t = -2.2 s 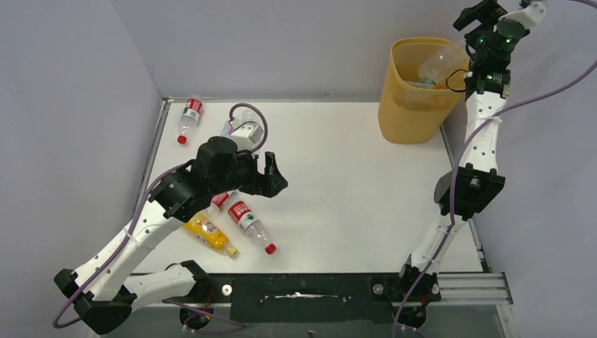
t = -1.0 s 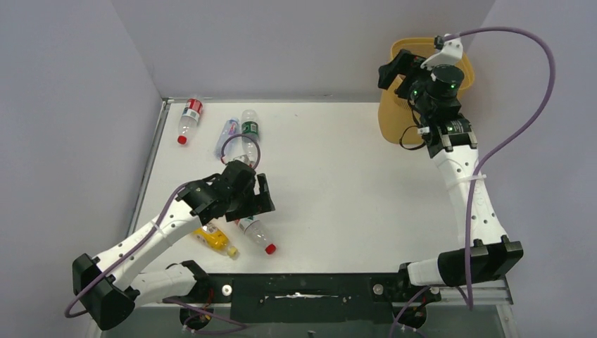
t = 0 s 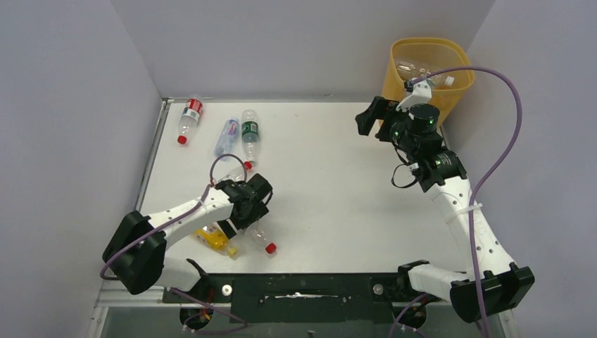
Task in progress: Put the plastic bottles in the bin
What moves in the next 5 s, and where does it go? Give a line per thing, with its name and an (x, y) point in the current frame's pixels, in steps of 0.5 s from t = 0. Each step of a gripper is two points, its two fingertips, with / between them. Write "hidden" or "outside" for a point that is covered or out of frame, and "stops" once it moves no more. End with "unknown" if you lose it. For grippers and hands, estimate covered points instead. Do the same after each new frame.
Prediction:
red-label bottle with red cap: (249, 223) (252, 222) (276, 205) (295, 186) (305, 177) (310, 176) (312, 175) (313, 172) (329, 156) (364, 119) (405, 70)
left gripper: (243, 230)/(266, 211) (243, 229)/(267, 213) (269, 209)/(285, 201) (302, 189)/(290, 159) (311, 182)/(299, 153) (317, 182)/(306, 153) (318, 182)/(306, 153) (317, 179)/(302, 149) (309, 176)/(290, 146) (299, 175)/(280, 145) (290, 178)/(275, 148)
right gripper: (359, 133)/(381, 139) (358, 135)/(380, 142) (356, 136)/(379, 144) (334, 132)/(359, 146) (314, 135)/(342, 148) (306, 140)/(331, 151) (305, 147)/(326, 155) (302, 145)/(327, 153) (320, 129)/(345, 138) (359, 93)/(383, 104) (407, 50)/(428, 63)

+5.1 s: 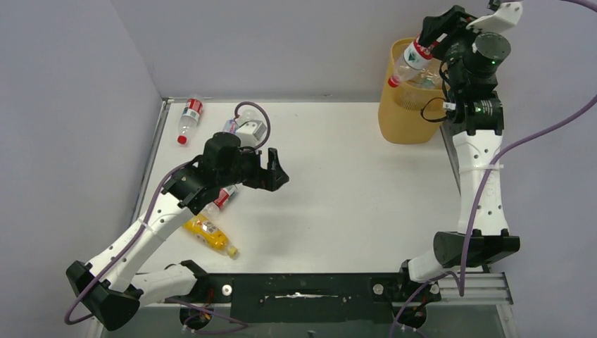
red-label bottle with red cap: (415, 58) (449, 34) (458, 34) (447, 42) (431, 56) stops
left gripper: (288, 179)/(273, 148) (283, 176)/(268, 146) (279, 175)/(265, 145) (279, 175)/(264, 145) (278, 176)/(263, 146) (277, 177)/(261, 146) (269, 180)/(254, 149) (252, 188)/(238, 157) (236, 182)/(208, 161) (227, 158)/(170, 148) (231, 153)/(165, 146)
right gripper: (420, 39)/(440, 52) (447, 19)/(466, 36) (451, 19)/(471, 32) (442, 20)/(465, 35) (427, 22)/(457, 38) (422, 13)/(449, 31) (393, 29)/(413, 43) (334, 102)/(357, 107) (285, 175)/(299, 164) (246, 227)/(238, 198) (226, 243)/(211, 218)

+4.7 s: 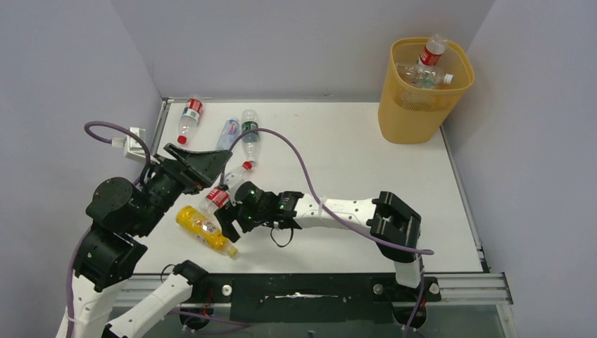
yellow juice bottle: (206, 231) (205, 231) (202, 232) (202, 232) (214, 226) (246, 183) (353, 84) (436, 20) (433, 24) (423, 40) (410, 64)
left gripper: (231, 153)/(168, 145) (230, 153)/(163, 148) (231, 152)/(165, 146) (238, 150)/(172, 142) (242, 146)/(177, 139) (246, 146)/(182, 136) (258, 150)/(202, 134) (266, 155)/(215, 135) (265, 159)/(217, 139) (266, 164)/(222, 141) (266, 171)/(235, 143)
right gripper: (232, 240)/(218, 214) (220, 246)/(205, 221) (215, 253)/(202, 227) (219, 254)/(206, 230) (233, 249)/(221, 227) (263, 210)/(256, 193) (344, 126)/(352, 110) (411, 63)/(428, 55) (412, 62)/(429, 57) (411, 59)/(429, 61) (396, 57)/(417, 66)

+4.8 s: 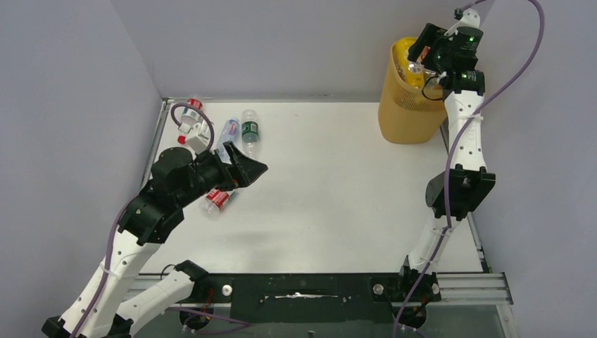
red-and-blue-label bottle with red cap: (225, 190) (225, 190) (225, 190) (227, 192) (236, 194) (252, 189) (272, 178) (281, 177) (283, 180) (291, 172) (329, 136)
left gripper: (268, 167)/(229, 142) (259, 174)/(241, 144) (247, 177)/(241, 148) (243, 185)/(231, 170) (249, 193)/(223, 194) (262, 194)/(243, 182) (280, 184)/(267, 151) (289, 185)/(274, 151) (292, 186)/(277, 153) (293, 184)/(278, 151) (291, 178)/(275, 144)
right gripper: (409, 54)/(429, 65) (365, 82)/(388, 87) (327, 131)/(349, 132) (328, 151)/(351, 152) (328, 157)/(350, 158) (319, 156)/(338, 160) (300, 146)/(317, 158) (289, 141)/(308, 154) (288, 142)/(305, 153) (297, 134)/(311, 145) (336, 103)/(347, 115)

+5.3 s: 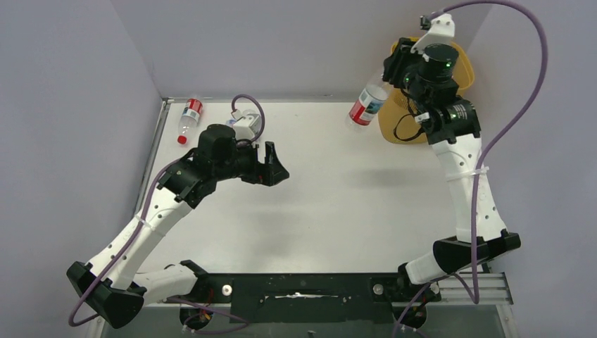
red-and-blue-label bottle with red cap: (372, 98) (436, 62) (455, 69) (449, 76) hidden (445, 78) stops
left gripper: (289, 175)/(271, 142) (287, 180)/(271, 147) (285, 188)/(271, 154) (284, 191)/(270, 157) (284, 193)/(270, 158) (285, 193)/(270, 159) (285, 192)/(270, 157) (283, 189)/(269, 154) (269, 178)/(258, 147) (258, 165)/(248, 146) (259, 157)/(244, 155)
right gripper: (383, 71)/(393, 83) (448, 49)/(459, 58) (480, 49)/(490, 59) (477, 58)/(485, 68) (480, 61)/(486, 72) (460, 44)/(494, 70) (465, 16)/(519, 49) (466, 4)/(527, 35) (415, 56)/(455, 74) (375, 109)/(398, 118) (367, 130)/(389, 138)

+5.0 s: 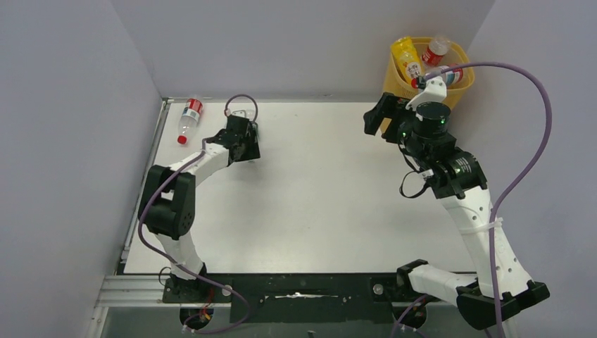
green-label bottle: (250, 134) (251, 134) (257, 133) (299, 128) (315, 130) (321, 133) (322, 133) (322, 133) (331, 122) (392, 65) (454, 35)
left gripper: (259, 157)/(243, 155) (257, 161)/(246, 160) (259, 160)/(249, 156) (288, 161)/(277, 148) (300, 167)/(288, 154) (304, 170)/(291, 158) (306, 171)/(293, 159) (307, 171)/(293, 158) (306, 169)/(284, 138) (291, 157)/(266, 126) (283, 167)/(260, 134)
right gripper: (367, 132)/(388, 139) (367, 139)/(388, 147) (360, 144)/(382, 151) (340, 130)/(365, 143) (330, 116)/(357, 136) (331, 113)/(356, 132) (330, 109)/(354, 127) (325, 102)/(350, 120) (336, 95)/(356, 111) (404, 38)/(418, 60) (461, 21)/(477, 40)

